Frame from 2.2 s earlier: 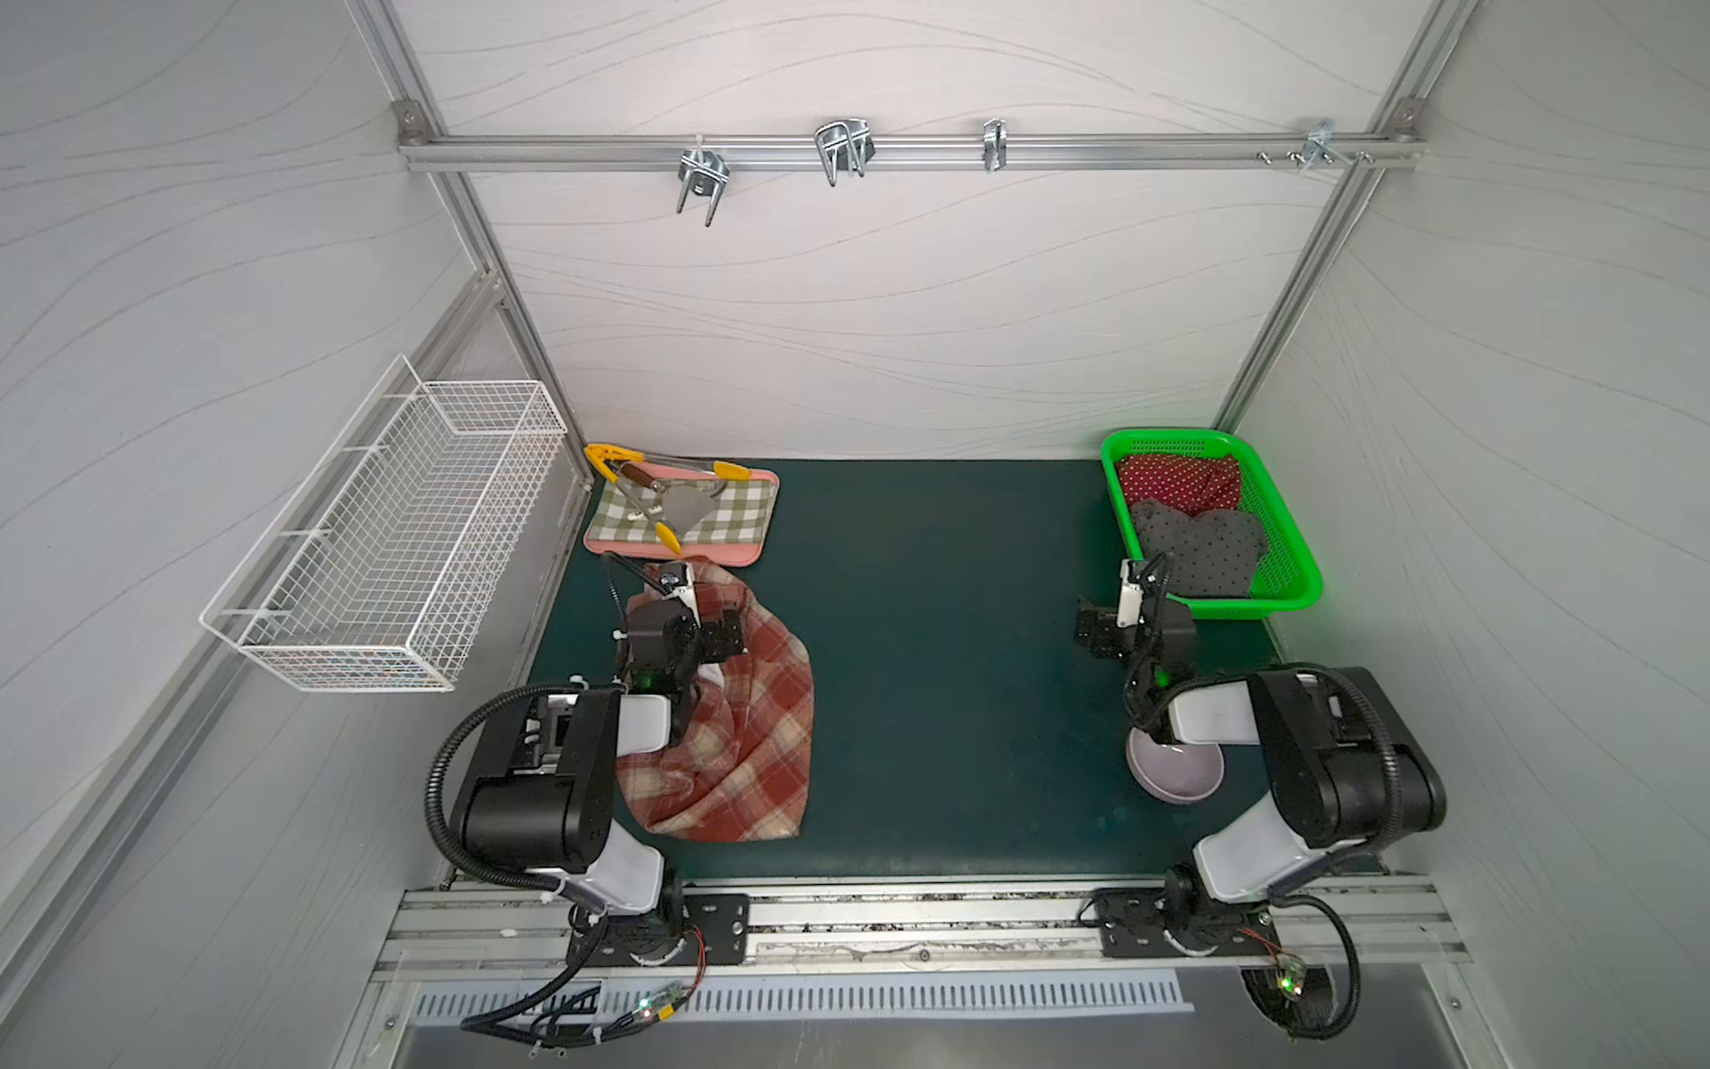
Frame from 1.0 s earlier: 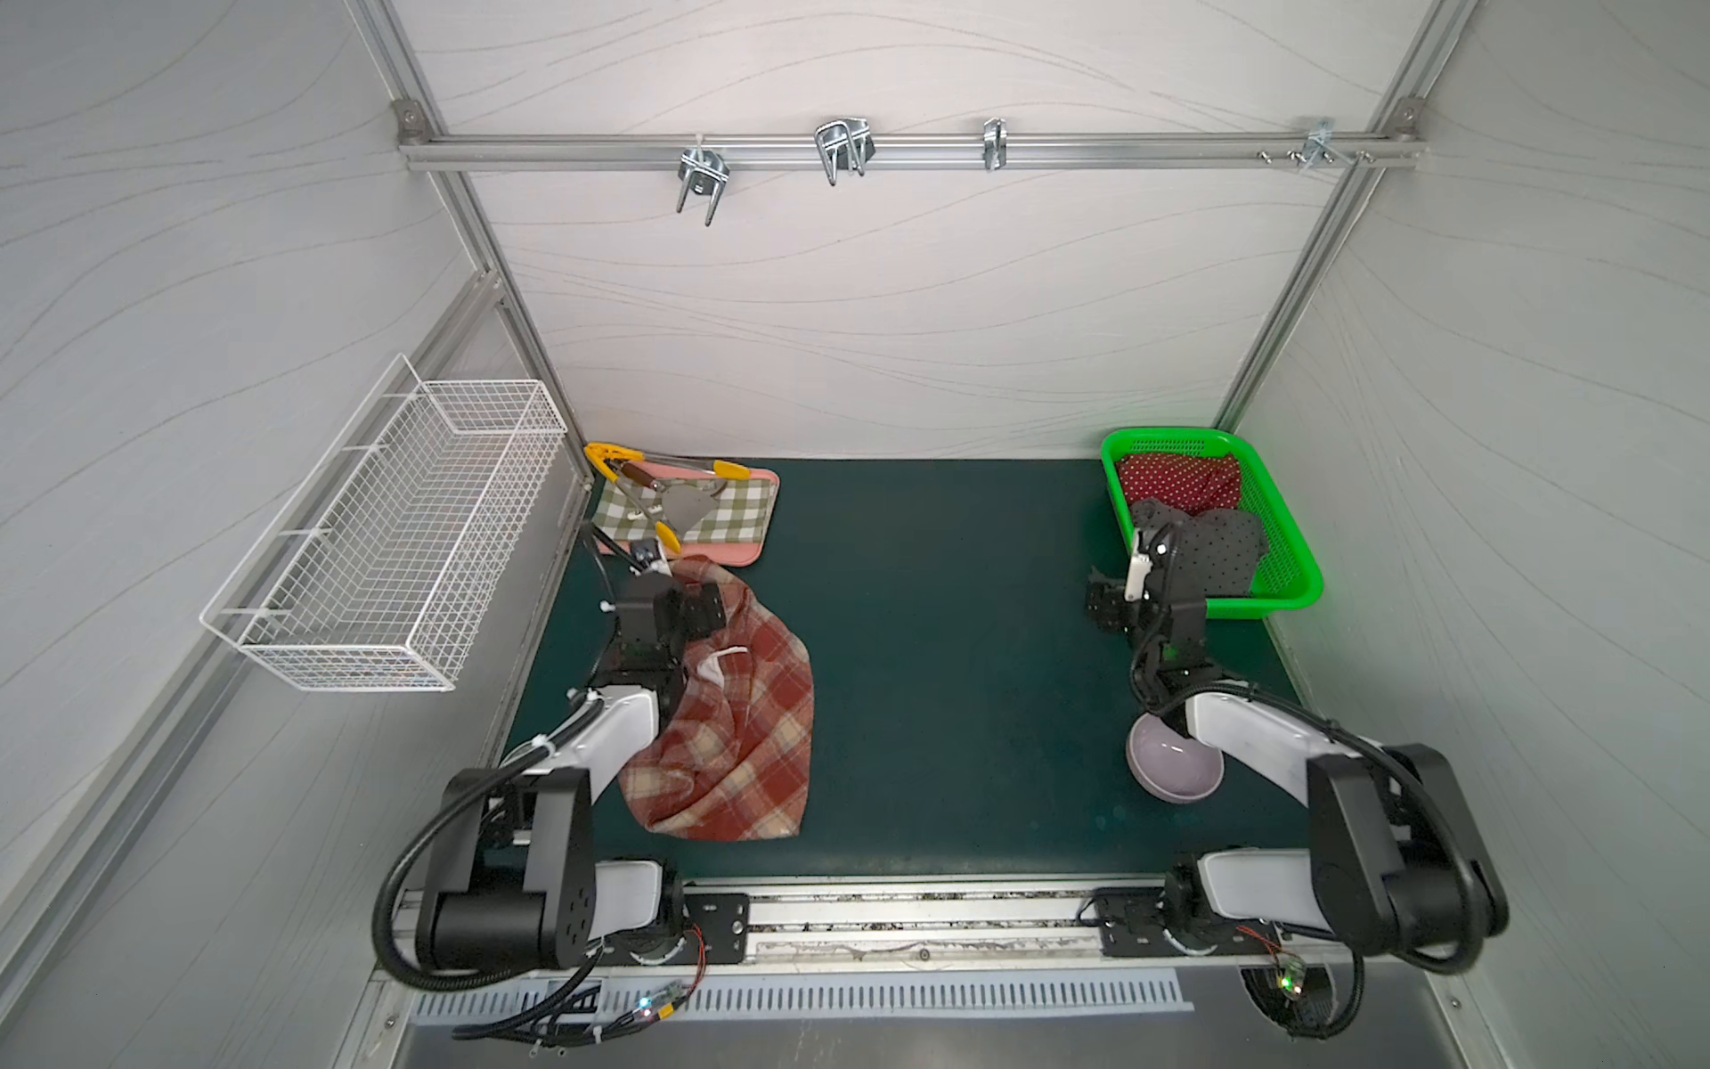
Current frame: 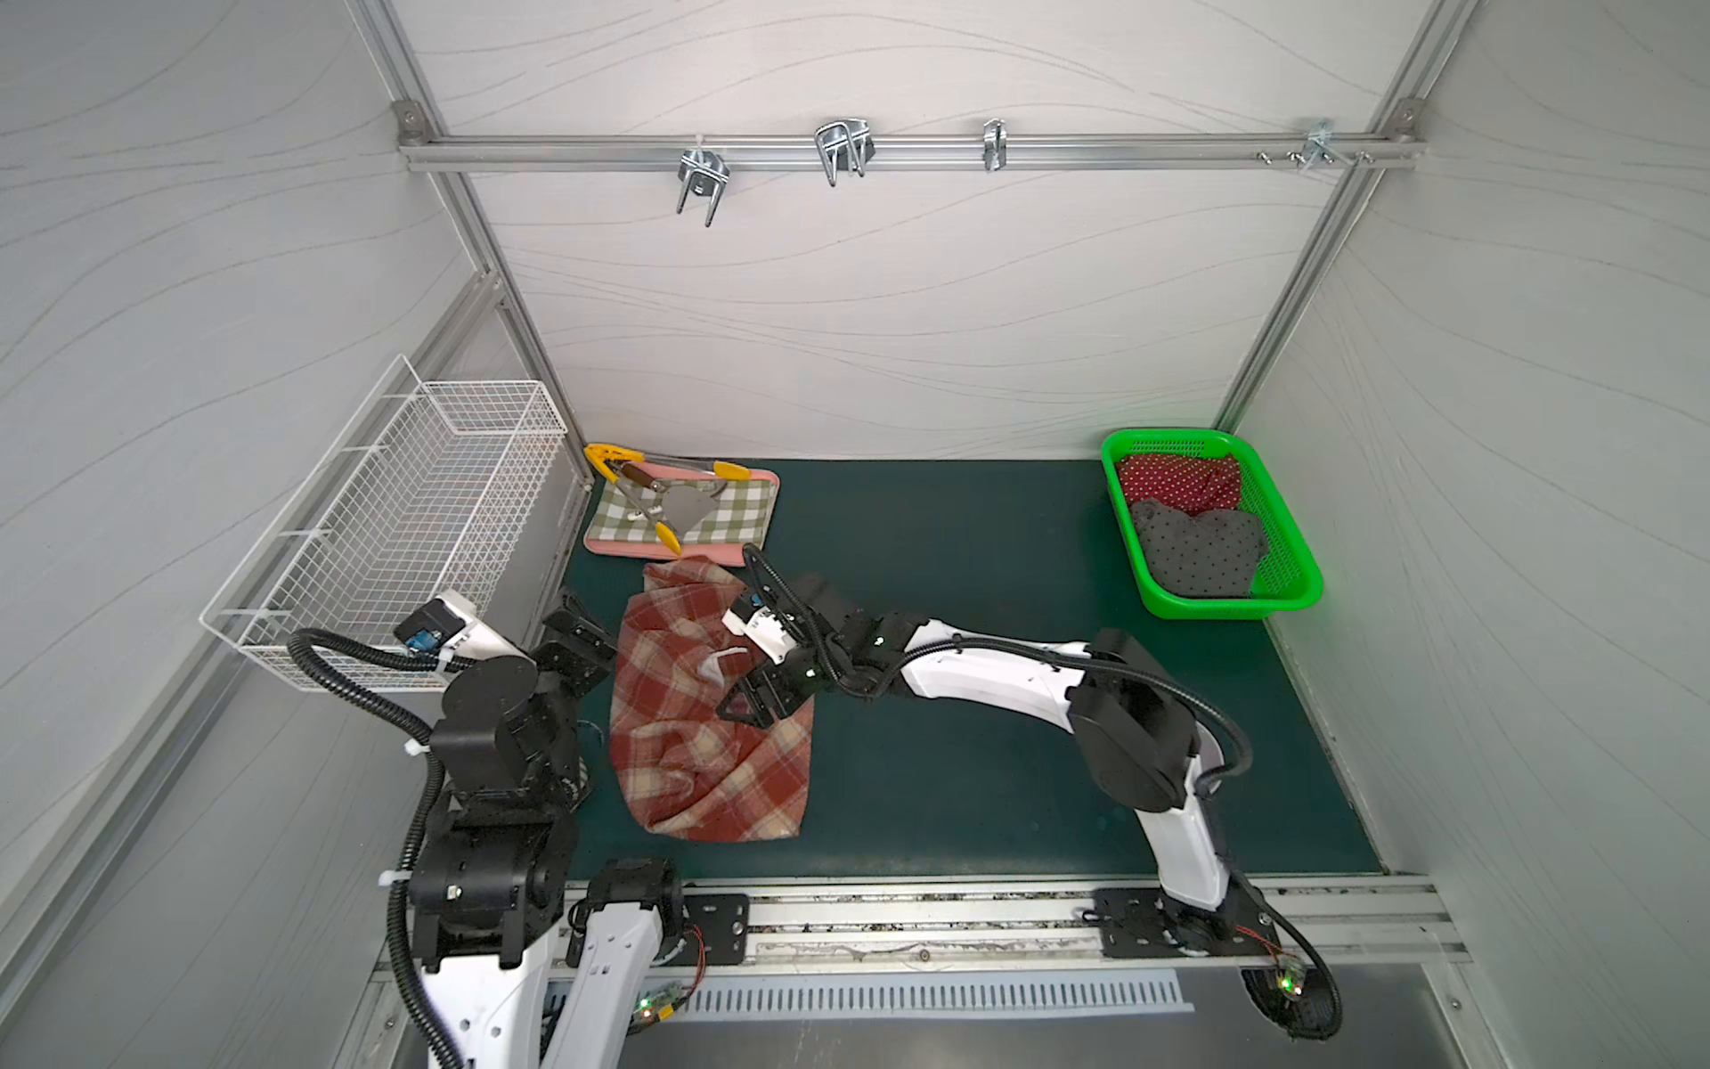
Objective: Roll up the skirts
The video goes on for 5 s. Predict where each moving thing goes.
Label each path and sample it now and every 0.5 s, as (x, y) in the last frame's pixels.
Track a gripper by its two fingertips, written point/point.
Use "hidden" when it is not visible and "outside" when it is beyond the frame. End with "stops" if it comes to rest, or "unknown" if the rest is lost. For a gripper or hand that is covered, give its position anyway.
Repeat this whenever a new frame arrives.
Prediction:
red plaid skirt: (711, 711) (711, 710) (725, 702) (832, 649) (915, 598) (945, 589) (944, 627) (940, 631) (940, 631) (940, 631) (947, 617)
left gripper: (572, 601)/(612, 649) (573, 615)/(619, 665) (585, 617)/(628, 671) (633, 598)/(661, 652) (702, 575)/(711, 626) (754, 562)/(751, 609) (771, 565)/(768, 611) (775, 568)/(772, 613) stops
right gripper: (721, 706)/(756, 724) (681, 685)/(714, 699) (712, 629)/(727, 640) (865, 506)/(870, 514) (957, 461)/(961, 469) (996, 487)/(999, 496) (994, 590)/(1008, 609) (980, 631)/(1005, 664) (968, 650)/(993, 679) (960, 651)/(979, 671) (964, 600)/(975, 614)

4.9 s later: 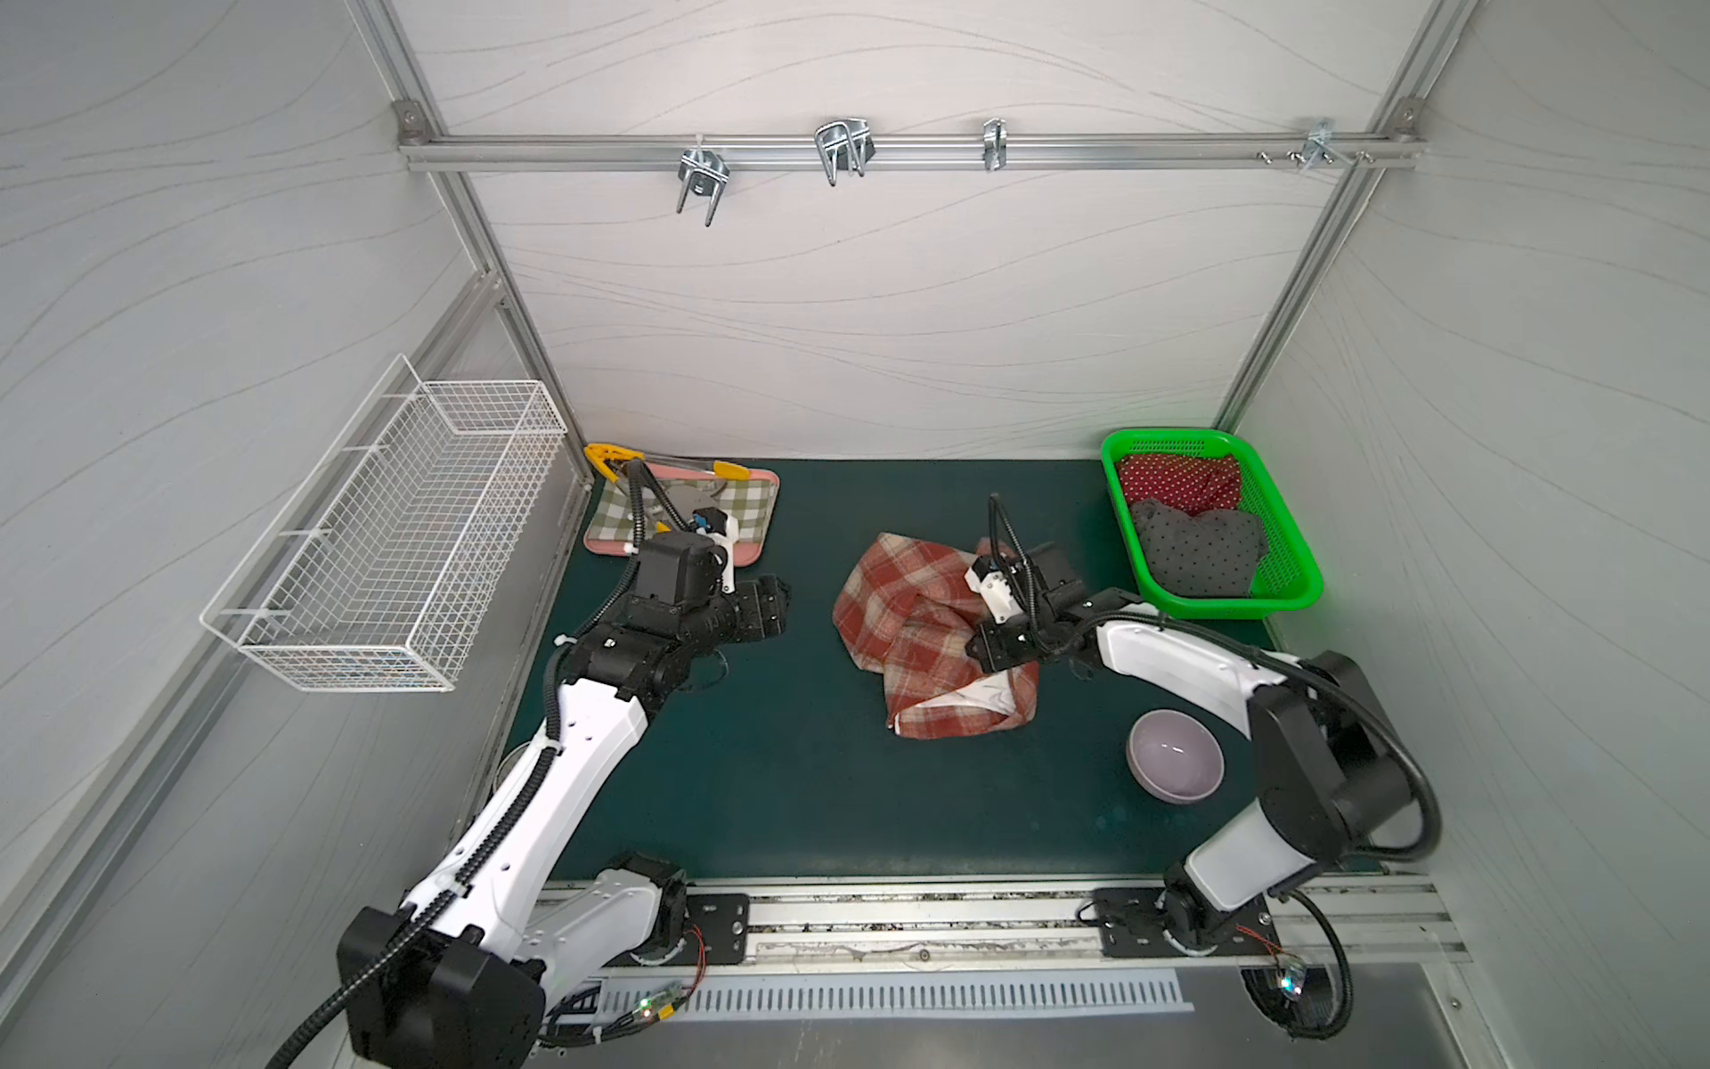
red plaid skirt: (940, 631) (952, 577) (901, 568) (940, 545) (895, 622) (876, 675) (906, 678) (916, 675) (916, 673) (936, 616) (919, 574)
left gripper: (786, 583)/(783, 628) (786, 567)/(781, 614) (811, 605)/(795, 647) (774, 574)/(760, 612) (784, 557)/(769, 599) (811, 575)/(794, 614) (870, 663)/(850, 683) (900, 688)/(877, 706) (884, 690)/(876, 698) (827, 620)/(821, 628) (802, 543)/(797, 551)
right gripper: (967, 647)/(981, 663) (950, 456)/(952, 464) (932, 424)/(935, 432) (936, 364)/(938, 372) (951, 447)/(954, 455) (967, 507)/(969, 515) (981, 522)/(984, 530) (984, 520)/(987, 528) (983, 518)/(986, 526) (1050, 485)/(1053, 493) (1083, 461)/(1085, 469)

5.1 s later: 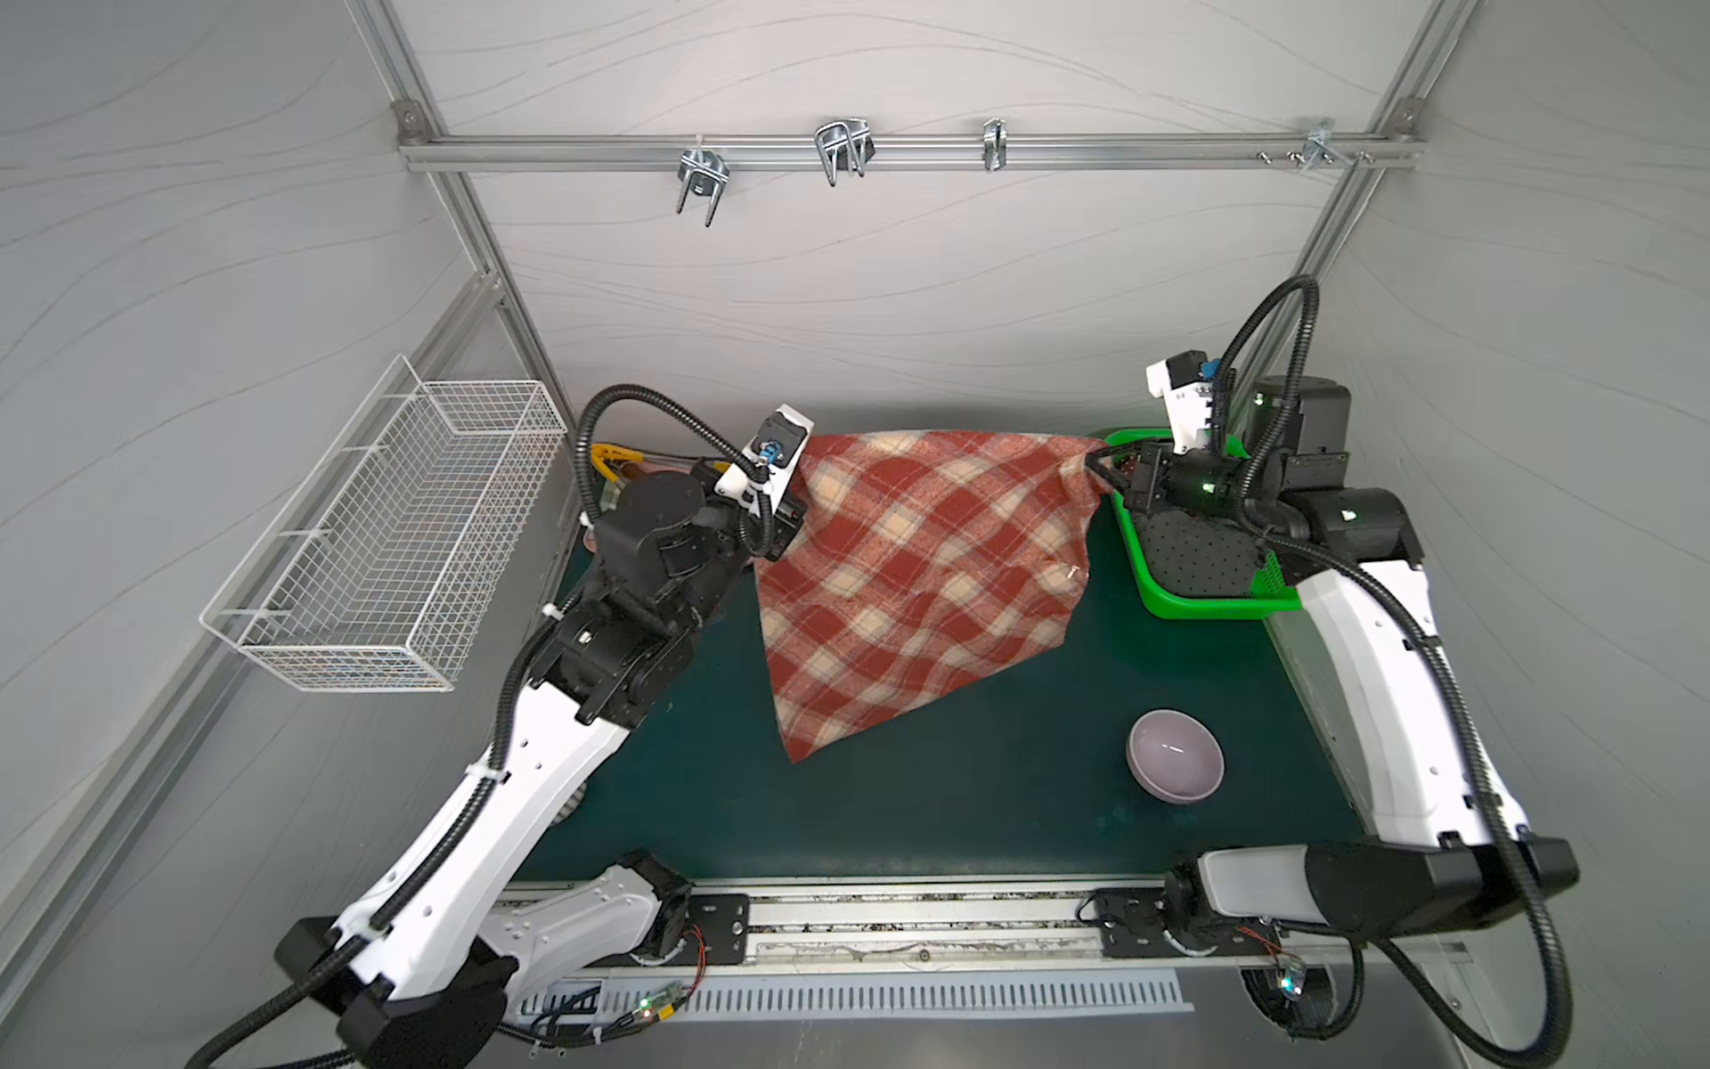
red plaid skirt: (914, 567) (905, 589) (897, 610) (889, 628) (886, 627) (882, 625) (879, 625) (879, 625) (881, 624) (903, 626) (934, 637)
left gripper: (799, 526)/(794, 534) (786, 568)/(780, 574) (772, 609)/(767, 613) (771, 628)/(765, 630) (815, 572)/(810, 572) (831, 553)/(820, 554) (819, 569)/(795, 568) (801, 647)/(768, 636) (793, 659)/(766, 649) (815, 617)/(802, 616) (853, 565)/(851, 576)
right gripper: (1087, 457)/(1090, 465) (1053, 543)/(1057, 551) (1019, 629)/(1023, 637) (992, 684)/(997, 692) (997, 625)/(1002, 634) (995, 612)/(1008, 626) (984, 628)/(1012, 649) (985, 636)/(1017, 655) (988, 637)/(1012, 652) (994, 669)/(1006, 677) (981, 734)/(989, 742)

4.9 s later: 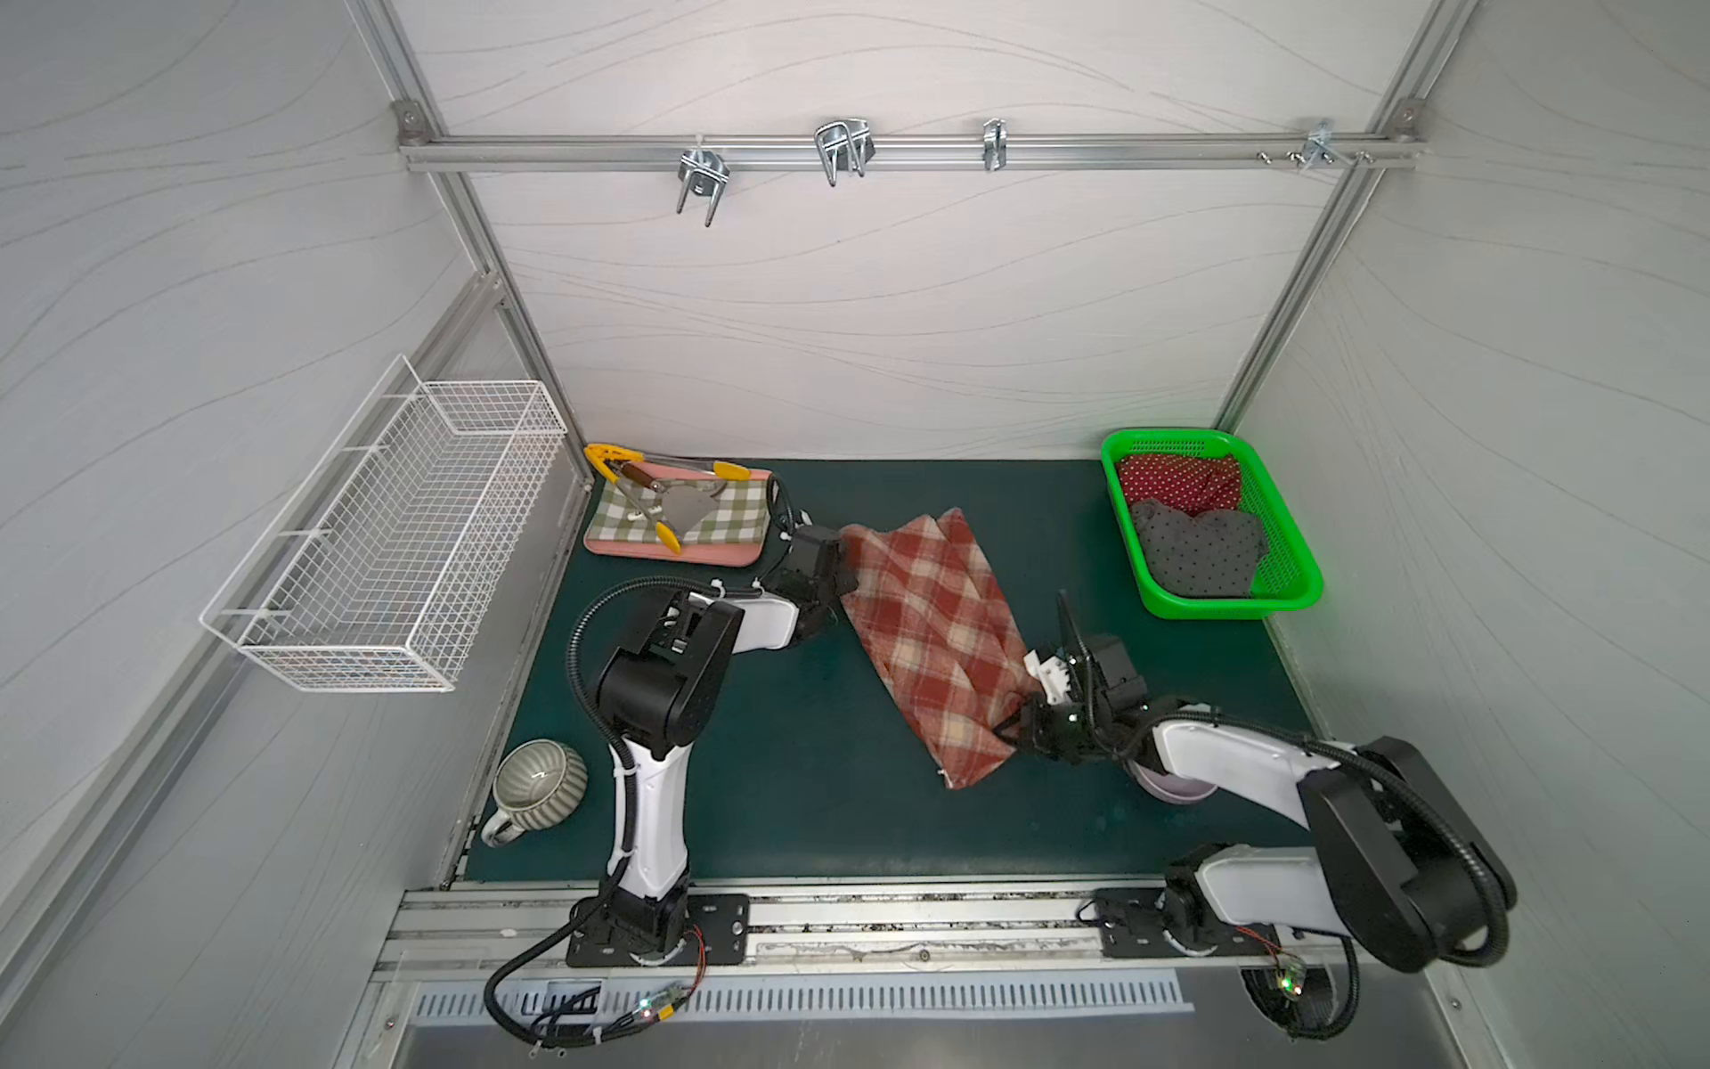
red plaid skirt: (940, 633) (917, 646) (919, 644) (916, 641) (916, 641) (916, 641) (916, 641) (917, 638) (921, 617) (916, 593) (916, 593)
left gripper: (852, 569)/(850, 580) (860, 552)/(859, 571) (888, 597)/(880, 639) (916, 775)/(895, 802) (920, 809)/(893, 829) (916, 786)/(886, 794) (915, 760)/(879, 763) (918, 761)/(886, 771) (943, 738)/(909, 762) (945, 695)/(905, 711) (952, 696)/(911, 714)
right gripper: (994, 730)/(1002, 738) (950, 741)/(960, 753) (998, 716)/(1017, 743) (1075, 676)/(1098, 718) (1069, 651)/(1096, 698) (1065, 649)/(1093, 698) (1065, 649)/(1094, 697) (1068, 653)/(1097, 700) (1056, 685)/(1086, 726) (1017, 708)/(1051, 741) (979, 695)/(1011, 728)

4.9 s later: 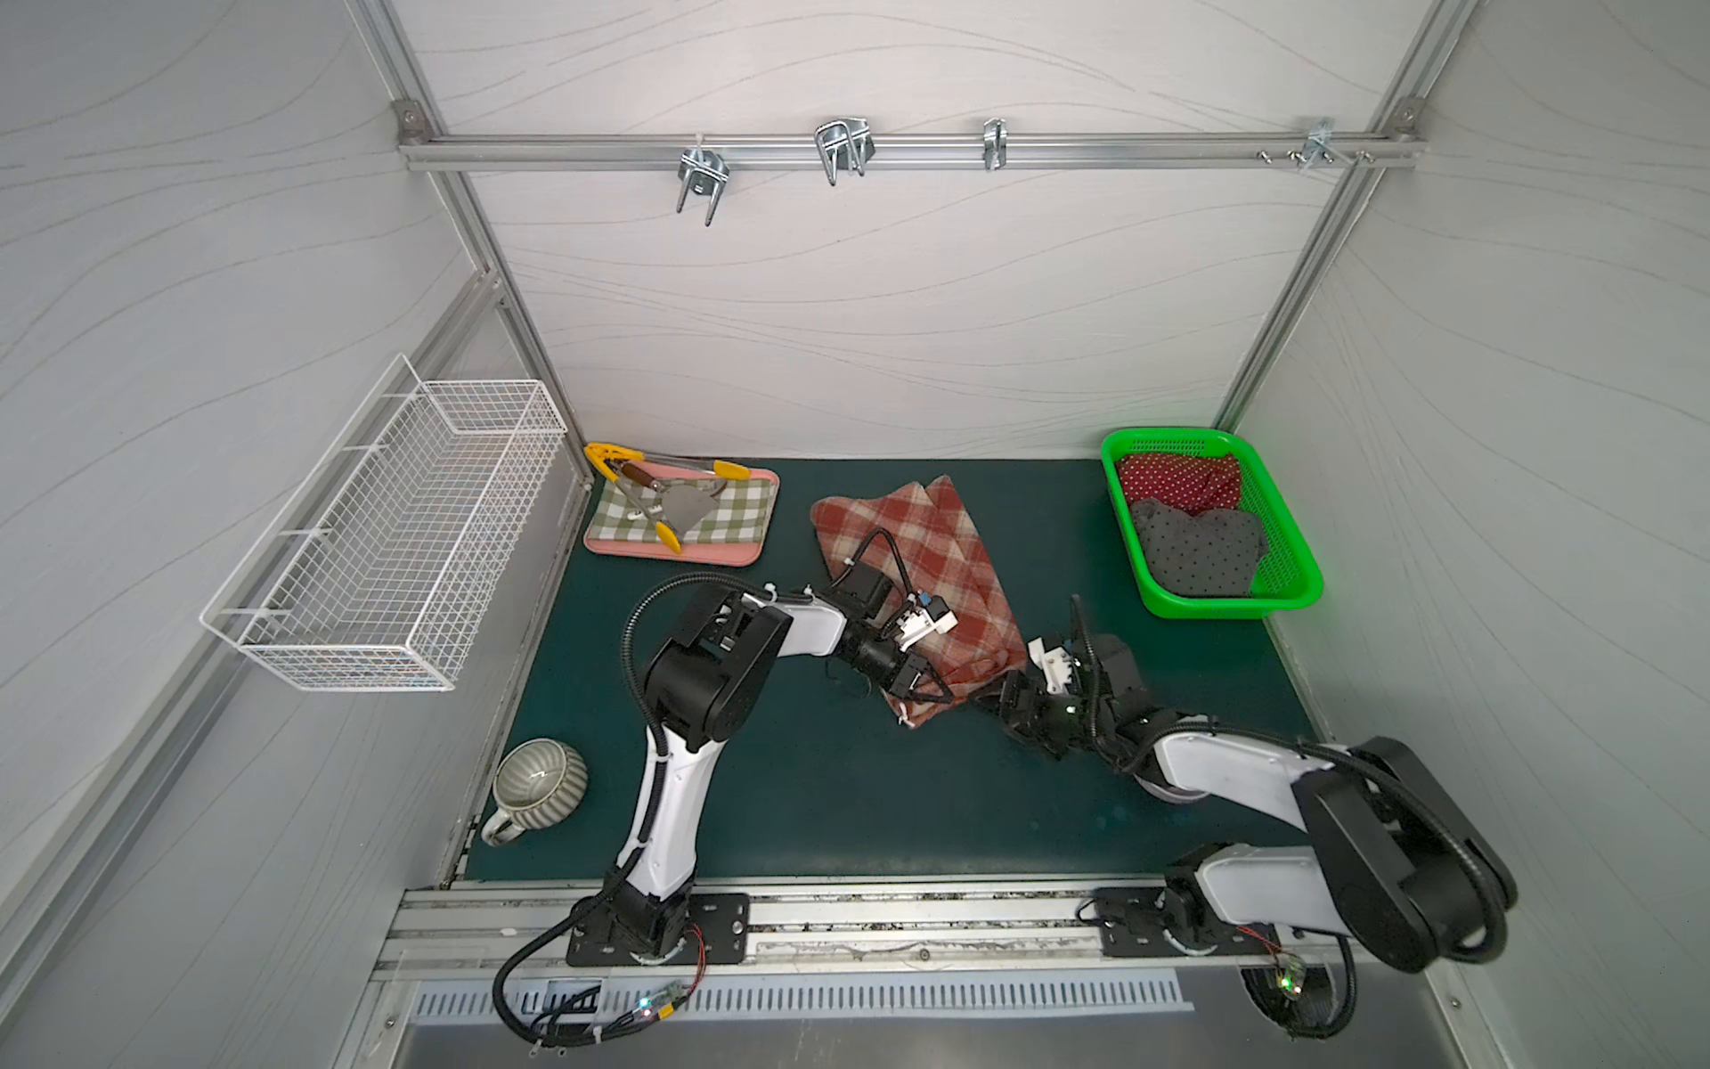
left gripper: (951, 695)/(911, 714) (957, 699)/(913, 714) (953, 708)/(918, 729) (950, 741)/(924, 768) (954, 732)/(927, 759) (935, 716)/(914, 727) (932, 711)/(911, 732) (957, 698)/(922, 716) (962, 695)/(926, 712) (969, 700)/(929, 724) (970, 722)/(936, 754)
right gripper: (981, 698)/(1013, 732) (971, 684)/(1005, 711) (965, 672)/(985, 687) (967, 670)/(982, 680) (967, 673)/(983, 684) (965, 687)/(983, 692) (986, 652)/(1010, 681) (1005, 676)/(1015, 716) (976, 672)/(998, 702) (976, 667)/(996, 682) (979, 662)/(993, 673)

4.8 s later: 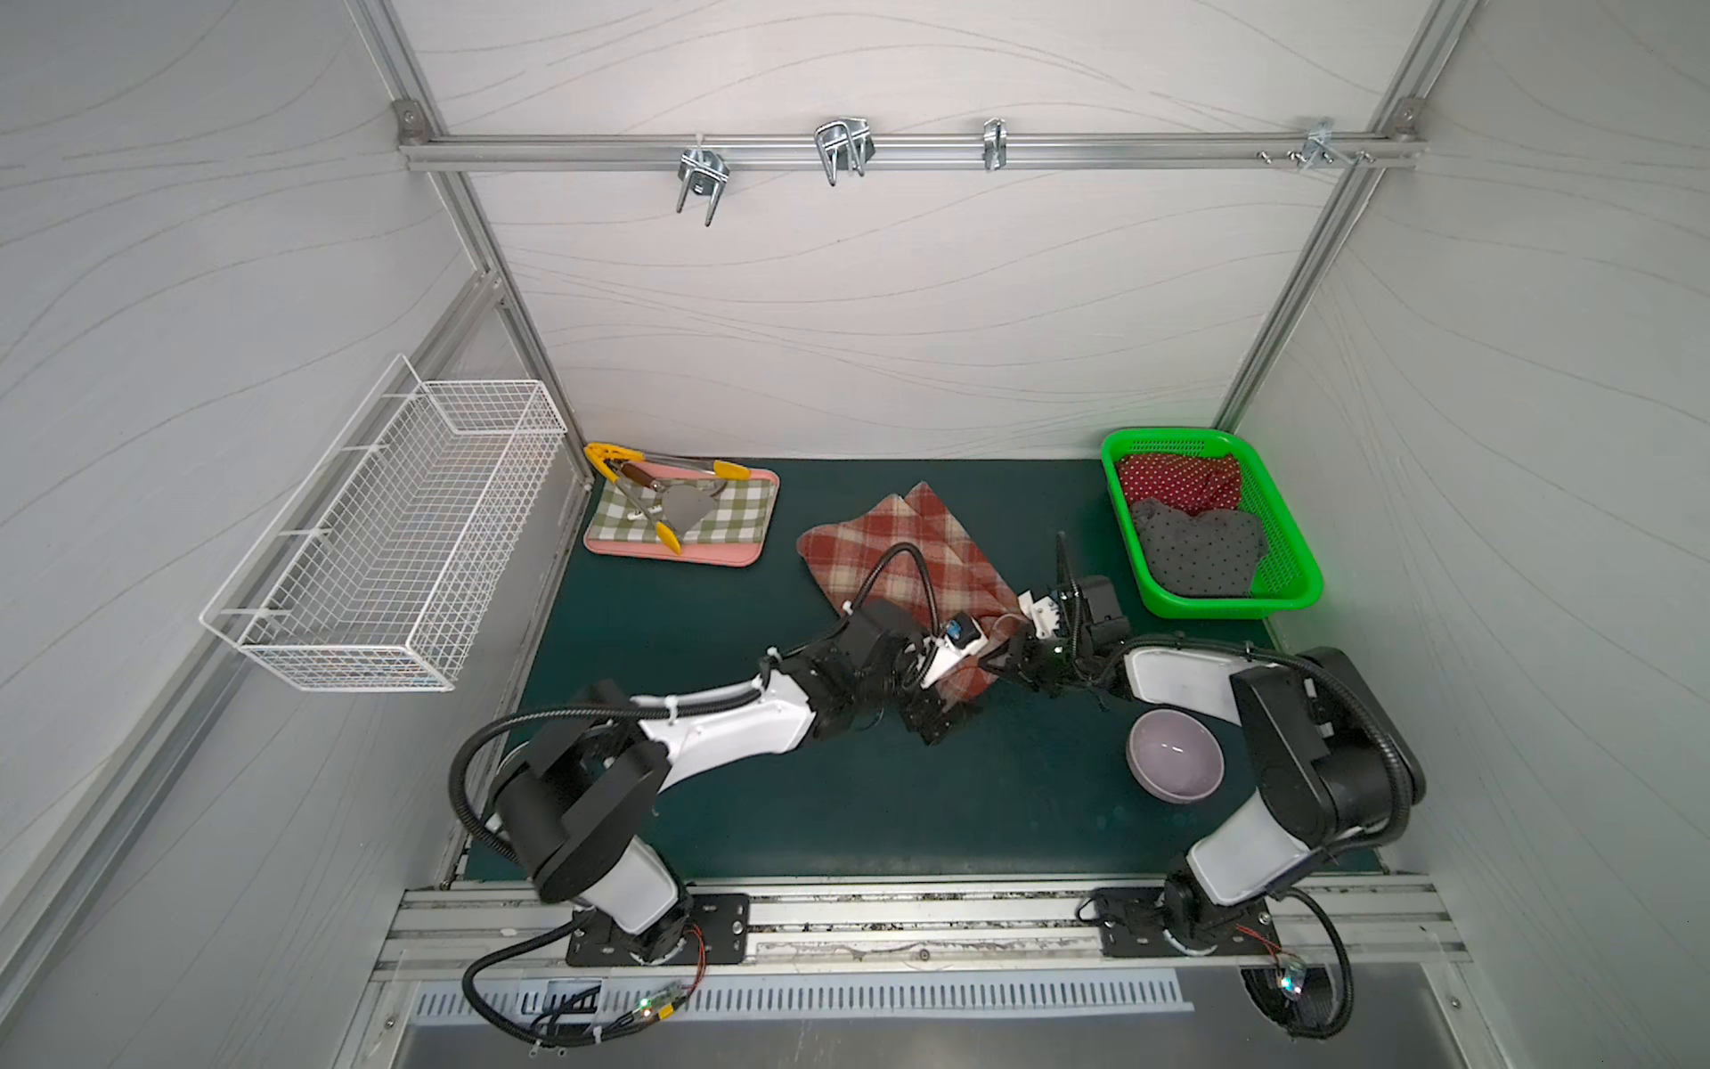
left gripper: (972, 708)/(932, 740) (967, 743)/(942, 775) (962, 733)/(940, 753) (951, 704)/(931, 719) (955, 688)/(927, 709) (963, 677)/(927, 699) (959, 691)/(919, 715) (968, 731)/(938, 761) (976, 764)/(955, 794) (978, 762)/(951, 786) (973, 706)/(933, 712)

